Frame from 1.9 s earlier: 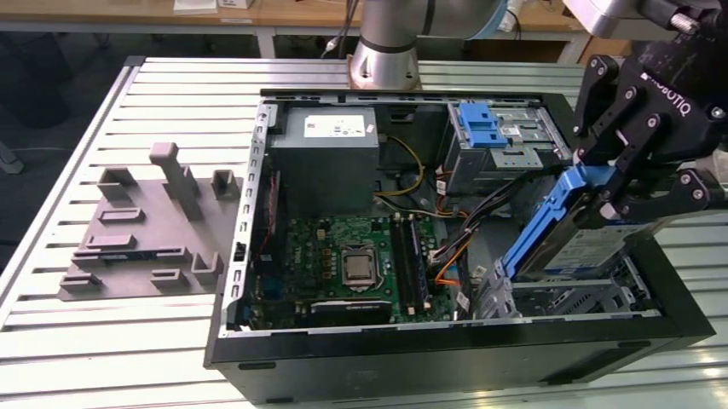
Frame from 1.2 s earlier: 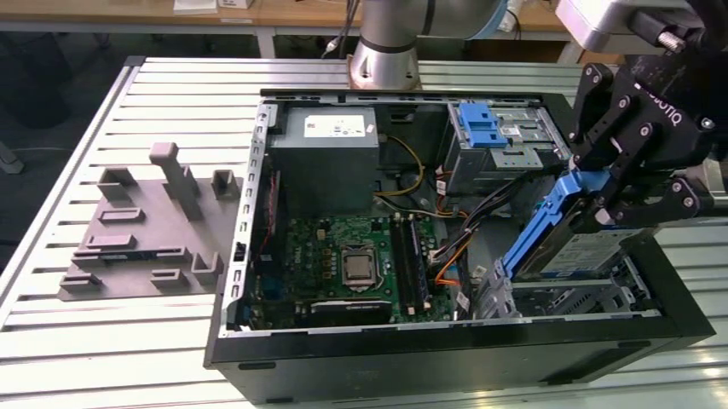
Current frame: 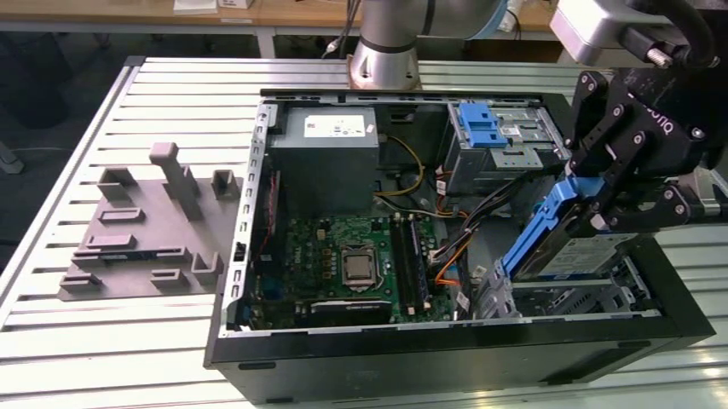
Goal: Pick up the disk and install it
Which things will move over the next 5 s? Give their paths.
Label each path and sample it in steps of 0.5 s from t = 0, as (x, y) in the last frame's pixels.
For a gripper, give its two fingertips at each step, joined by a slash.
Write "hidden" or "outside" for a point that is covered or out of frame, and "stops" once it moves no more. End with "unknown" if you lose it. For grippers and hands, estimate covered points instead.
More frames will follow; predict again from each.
hard drive in blue caddy: (588, 231) (583, 236) (578, 240) (573, 243) (544, 279) (532, 293) stops
gripper: (561, 207)/(574, 235) (558, 211)/(571, 239) (555, 217)/(567, 244) (553, 220)/(565, 247) (549, 220)/(563, 255) (546, 230)/(557, 255) (550, 242)/(551, 245) (547, 248)/(547, 249) stops

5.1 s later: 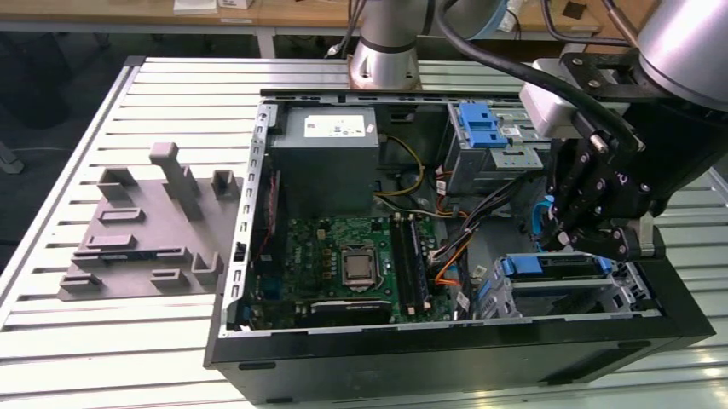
gripper: (546, 249)/(546, 250) (554, 249)/(554, 249) (557, 249)/(558, 249) (560, 246)/(560, 246) (566, 245)/(567, 246) (581, 245)/(582, 245) (593, 244)/(593, 245) (598, 241)/(598, 242) (598, 239)/(598, 239) (595, 235)/(595, 235) (596, 231)/(596, 232)

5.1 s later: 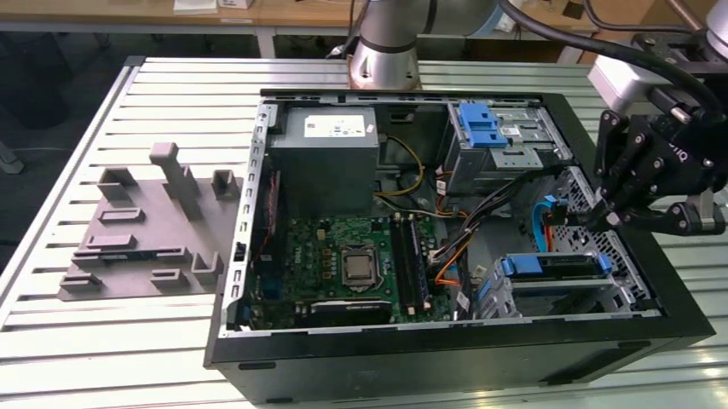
gripper: (595, 230)/(595, 230) (590, 221)/(591, 222) (589, 213)/(589, 214) (585, 213)/(586, 213) (586, 214)/(586, 215) (588, 221)/(589, 222) (583, 214)/(587, 221) (579, 213)/(585, 224) (576, 211)/(586, 227) stops

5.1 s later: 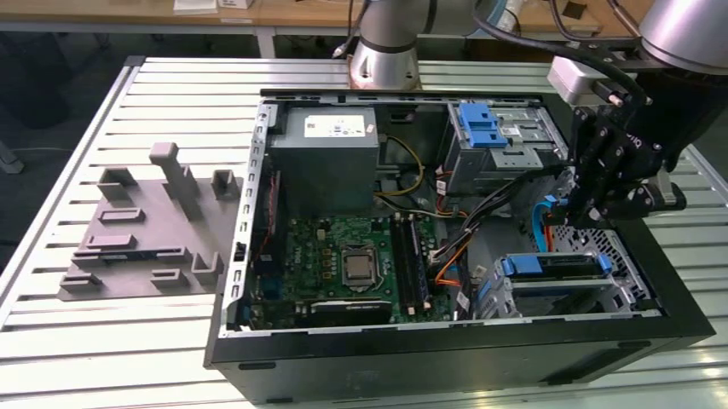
gripper: (573, 214)/(583, 230) (573, 215)/(582, 230) (575, 220)/(578, 225) (572, 221)/(575, 227) (572, 227)/(575, 232) (572, 227)/(575, 233) (574, 234)/(576, 240) (573, 240)/(576, 246) (574, 243)/(577, 249) (574, 245)/(577, 251) (575, 250)/(578, 256)

